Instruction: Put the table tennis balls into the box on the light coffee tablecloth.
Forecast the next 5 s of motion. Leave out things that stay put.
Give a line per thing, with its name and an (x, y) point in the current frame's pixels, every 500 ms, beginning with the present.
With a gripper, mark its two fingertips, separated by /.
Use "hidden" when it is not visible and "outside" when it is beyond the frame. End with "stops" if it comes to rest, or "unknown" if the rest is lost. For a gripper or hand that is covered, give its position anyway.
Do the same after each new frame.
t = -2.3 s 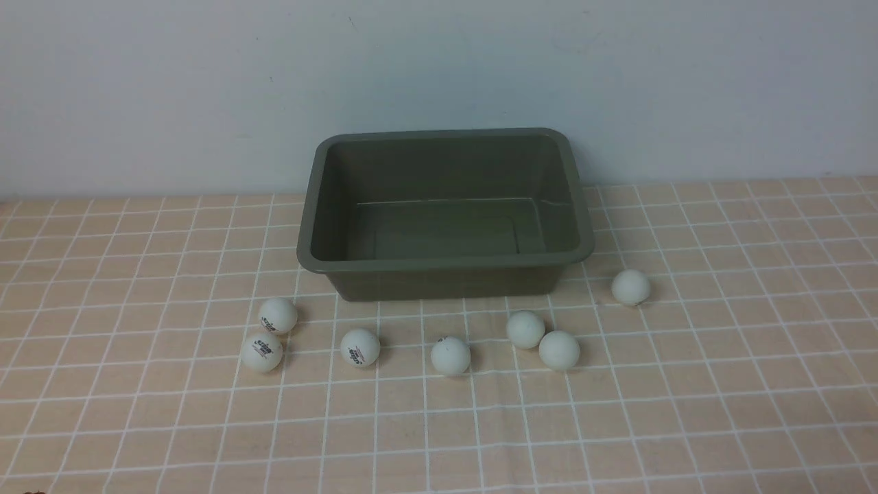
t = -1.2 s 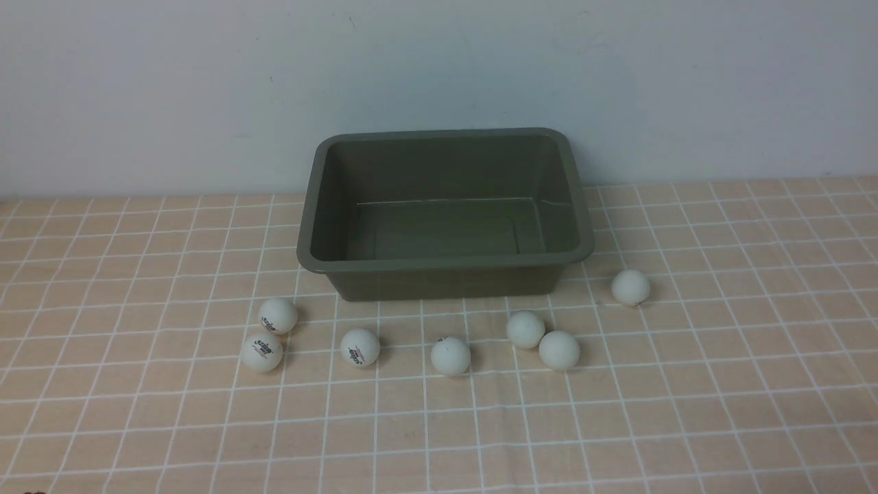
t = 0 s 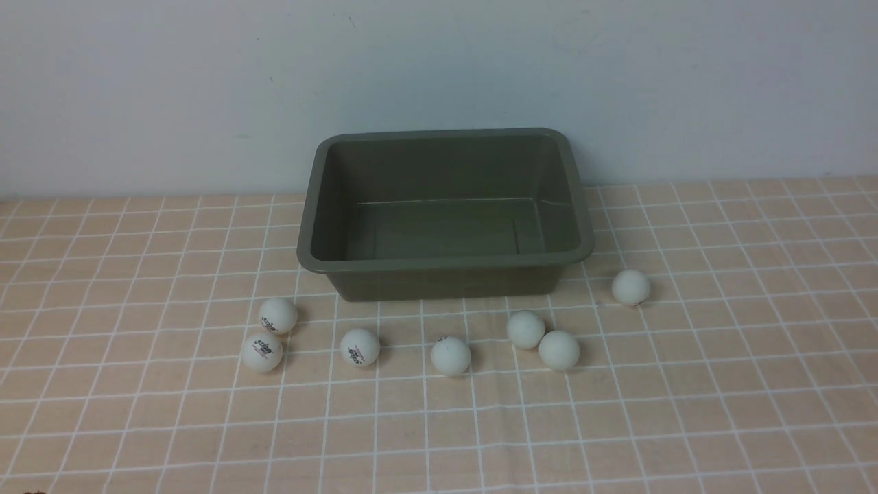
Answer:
robot's left gripper: outside outside outside (60, 484)/(60, 484) (33, 434)/(33, 434) (57, 437)/(57, 437) (94, 412)/(94, 412) (122, 326)/(165, 337) (197, 314)/(230, 315) (220, 326)/(255, 334) (246, 341)/(279, 353)

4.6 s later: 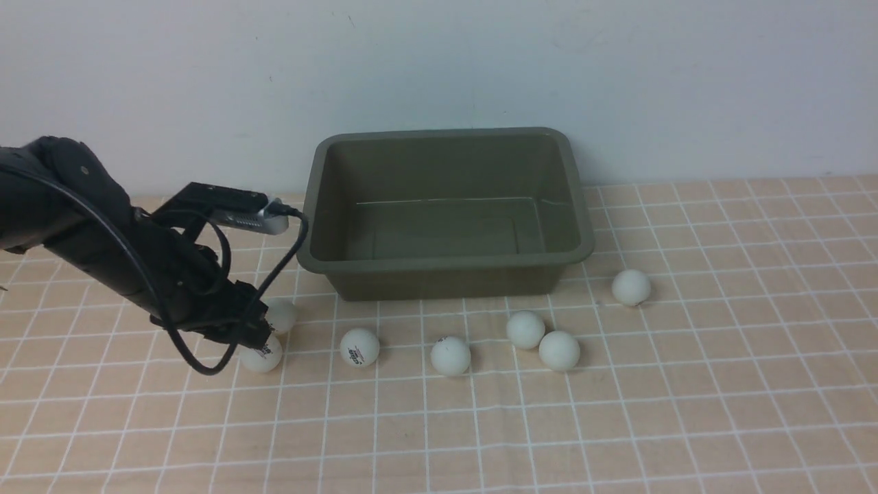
white table tennis ball: (262, 353) hidden (295, 342) (339, 217) (329, 122) (345, 182) (363, 247) stops
white table tennis ball: (277, 317) hidden hidden (277, 317) (277, 317) (277, 317) (277, 317) (277, 317) (277, 317) (299, 271) (334, 195)
robot's left gripper: (233, 330)/(266, 340) (247, 345)/(281, 356) (266, 361)/(296, 369) (337, 171)/(363, 179) (318, 121)/(347, 124) (374, 147)/(400, 161) (338, 144)/(369, 153) (257, 223)/(261, 226) (240, 278)/(261, 297) (267, 308)/(297, 326) (279, 210)/(302, 223)

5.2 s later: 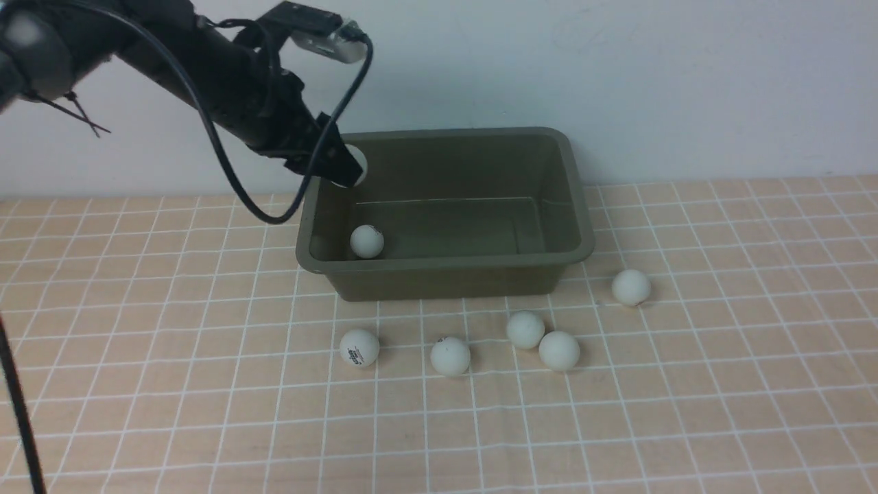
white table tennis ball: (348, 165) (398, 247) (424, 232) (446, 225) (460, 217) (470, 214) stops
white table tennis ball: (359, 349) (359, 349) (359, 349) (359, 349) (359, 349) (359, 349) hidden (434, 236) (463, 233) (477, 241) hidden
robot's left gripper: (335, 167)/(357, 179) (345, 126)/(380, 137) (280, 147)/(281, 147) (303, 341)/(310, 343) (317, 348)/(351, 361) (346, 337)/(383, 346) (366, 327)/(399, 337) (412, 191)/(442, 199) (402, 209)/(421, 208) (415, 254)/(415, 254) (398, 380)/(401, 382)

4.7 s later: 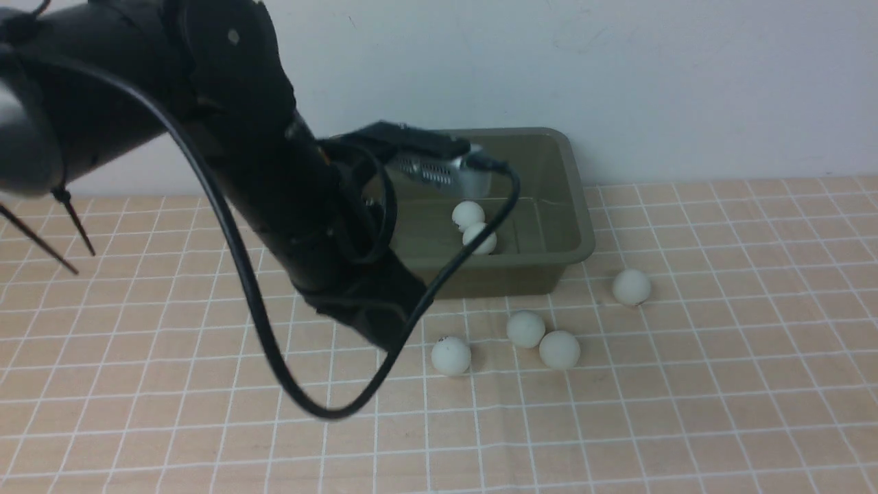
white table tennis ball: (479, 239) hidden hidden hidden hidden (479, 239) (479, 239) (480, 241) (474, 246) (456, 246) (437, 246)
white table tennis ball: (450, 357) hidden hidden (467, 333) (481, 292) hidden (419, 223) (438, 202) (442, 204) stops
robot's left gripper: (395, 339)/(395, 339) (421, 359)/(432, 368) (431, 327)/(473, 351) (440, 346)/(471, 363) (478, 218)/(508, 241) (384, 218)/(414, 237) (365, 99)/(387, 111) (193, 141)/(193, 141) (164, 282)/(164, 282) (190, 300)/(190, 300) (192, 300)/(192, 300)
robot's right gripper: outside outside outside outside outside outside outside outside (804, 353)/(804, 353) (667, 250)/(677, 245) (624, 259)/(657, 241)

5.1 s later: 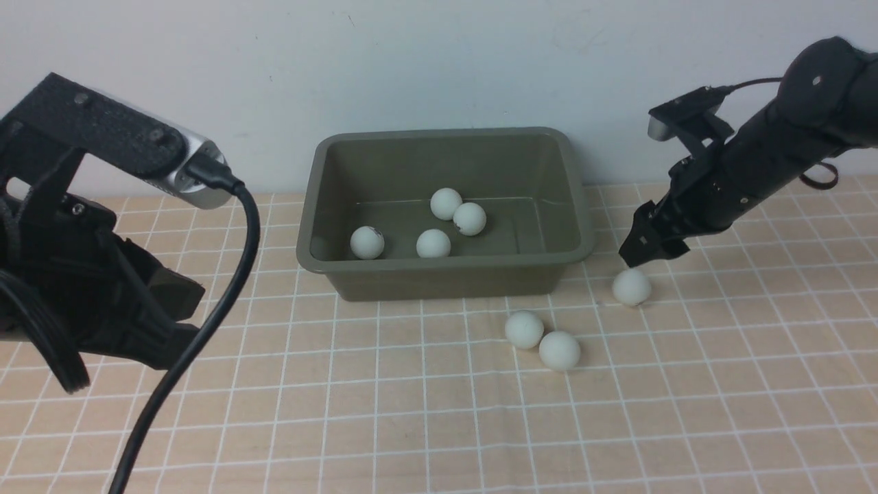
white table tennis ball: (631, 287) (636, 279) (641, 272) (590, 262) (540, 252) (525, 227) (525, 208) (529, 213) (523, 227) (527, 236) (523, 228)
white table tennis ball: (558, 350) (558, 350) (558, 350) (558, 350) (558, 350) (558, 350) (558, 350) hidden (558, 350) hidden (599, 254)
robot's left gripper: (192, 300)/(192, 300) (202, 301)/(202, 301) (203, 301)/(203, 301) (203, 301)/(203, 301) (203, 301)/(203, 301) (204, 301)/(204, 301) (205, 295)/(205, 295) (207, 297)/(207, 297) (216, 298)/(216, 298) stops
robot's right gripper: (627, 259)/(659, 241) (622, 284)/(651, 266) (622, 278)/(644, 265) (539, 184)/(556, 176) (530, 157)/(558, 135) (586, 98)/(615, 79) (634, 293)/(646, 288) (561, 354)/(577, 341) (550, 345)/(579, 321) (546, 366)/(573, 341) (596, 275)/(619, 245)

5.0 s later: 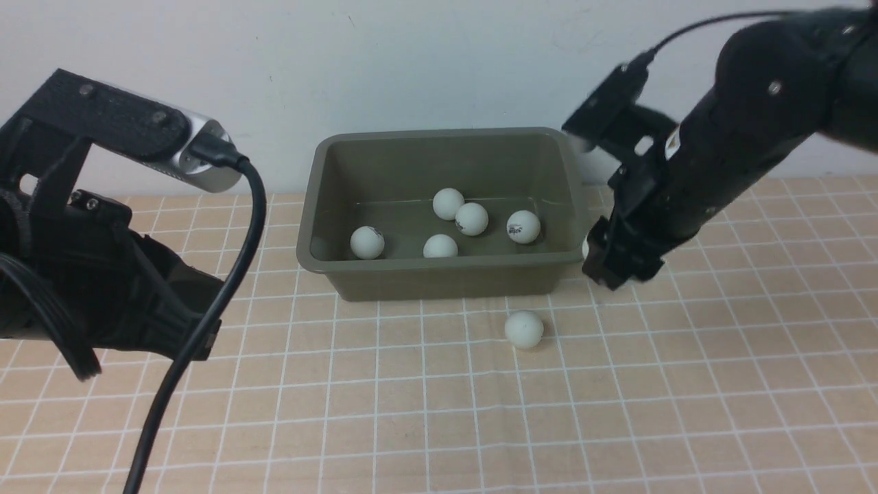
white table tennis ball: (599, 254) (505, 206) (498, 232) (491, 257) (483, 266) (475, 265) (473, 265) (473, 265) (473, 265) (473, 265) hidden
white table tennis ball: (525, 329) (525, 329) (525, 329) (525, 329) (525, 329) (525, 329) (525, 329) (525, 329) (553, 331) hidden (534, 243)
robot's left gripper: (218, 298)/(218, 298) (218, 298)/(218, 298) (217, 305)/(217, 305) (218, 303)/(218, 303) (217, 303)/(217, 303) (221, 305)/(221, 305) (224, 307)/(224, 307) (224, 307)/(224, 307) (225, 307)/(225, 307) (225, 307)/(225, 307) (224, 315)/(224, 315)
robot's right gripper: (596, 275)/(619, 245) (496, 222)/(520, 200) (494, 211)/(530, 182) (553, 95)/(561, 90) (606, 276)/(606, 276) (542, 305)/(560, 297) (514, 330)/(552, 315) (503, 335)/(539, 320) (559, 322)/(585, 305) (510, 230)/(534, 214) (471, 186)/(507, 168)

